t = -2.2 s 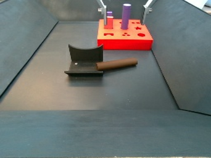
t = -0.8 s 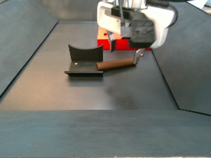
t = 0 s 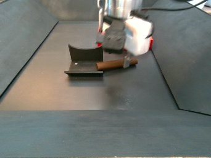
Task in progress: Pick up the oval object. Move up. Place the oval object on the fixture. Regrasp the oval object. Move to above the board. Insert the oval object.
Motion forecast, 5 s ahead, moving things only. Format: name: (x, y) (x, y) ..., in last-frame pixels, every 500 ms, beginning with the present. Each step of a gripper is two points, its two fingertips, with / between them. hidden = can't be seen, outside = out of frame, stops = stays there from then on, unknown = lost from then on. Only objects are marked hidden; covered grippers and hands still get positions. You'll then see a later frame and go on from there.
brown oval peg: (117, 64) (117, 64) (117, 64) (116, 64) (115, 60) (114, 52) (115, 40) (116, 23) (110, 25) (100, 29) (89, 31)
gripper: (111, 54)/(125, 66) (111, 60)/(124, 72) (113, 64)/(121, 71) (114, 63)/(120, 68) (112, 61)/(117, 66) (111, 53)/(117, 58) (111, 43)/(117, 47) (113, 24)/(119, 28) (110, 20)/(118, 24) (96, 31)/(106, 34) (84, 33)/(95, 35)

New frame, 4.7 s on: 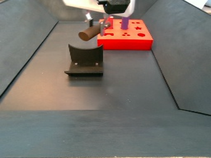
brown oval peg: (94, 31) (86, 31) (83, 20) (84, 15) (85, 18) (85, 34) (85, 49) (85, 51) stops
gripper: (91, 32)/(101, 35) (82, 33)/(93, 35) (77, 20)/(90, 21) (78, 15)/(91, 16) (78, 14)/(91, 15) (80, 33)/(91, 33) (80, 51)/(90, 51) (76, 53)/(95, 52) (71, 41)/(95, 42) (69, 25)/(96, 25) (82, 26)/(109, 25)

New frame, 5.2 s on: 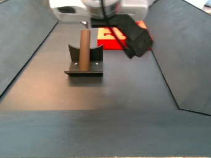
gripper: (88, 26)/(115, 26) (106, 33)/(130, 34) (108, 32)/(129, 36) (110, 34)/(127, 39) (111, 36)/(124, 38) (113, 38)/(120, 35) (117, 40)/(118, 32) (119, 41)/(119, 32) (118, 41)/(120, 31) (109, 40)/(110, 31) (100, 40)/(99, 31)

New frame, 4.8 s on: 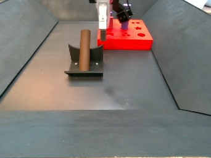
brown oval peg: (85, 51) (85, 51) (85, 51) (80, 44) (69, 22) (61, 11) (53, 1) (98, 0) hidden hidden hidden
gripper: (103, 40)/(103, 31) (96, 40)/(94, 31) (90, 41)/(87, 31) (85, 33)/(83, 28) (76, 13)/(73, 5) outside outside outside outside outside outside

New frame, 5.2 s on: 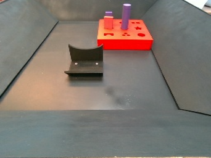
brown oval peg: hidden hidden hidden (120, 0) (118, 0) (119, 1) (122, 3) (124, 5) (125, 5) (124, 7) (124, 8)

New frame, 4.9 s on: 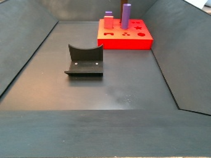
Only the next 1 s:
brown oval peg: (124, 8) (123, 11) (123, 13)
gripper: outside outside/(123, 1) (125, 4)/(126, 7)

